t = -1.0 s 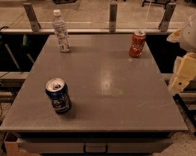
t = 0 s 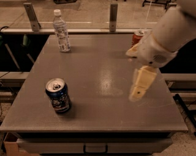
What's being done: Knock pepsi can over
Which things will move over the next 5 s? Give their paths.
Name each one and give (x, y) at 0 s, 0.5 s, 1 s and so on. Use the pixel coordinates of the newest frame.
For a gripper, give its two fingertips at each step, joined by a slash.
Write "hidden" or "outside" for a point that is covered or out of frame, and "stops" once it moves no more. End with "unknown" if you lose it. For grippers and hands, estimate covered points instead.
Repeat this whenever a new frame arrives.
blue pepsi can: (58, 96) (58, 96) (58, 96) (58, 96) (58, 96) (62, 90) (77, 73) (85, 73) (87, 80) (84, 86) (80, 94)
robot gripper: (132, 99)/(126, 54) (104, 107)/(98, 62) (83, 115)/(76, 70) (67, 122)/(63, 76) (55, 117)/(58, 80) (54, 103)/(61, 76) (69, 82)/(73, 60) (78, 84)/(79, 62) (82, 91)/(81, 69) (81, 99)/(78, 74) (82, 109)/(74, 76)

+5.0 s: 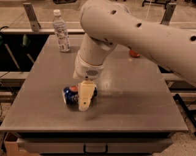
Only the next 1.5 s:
robot gripper: (82, 109)/(74, 76) (84, 109)/(76, 67) (97, 106)/(90, 59) (108, 102)/(103, 54)

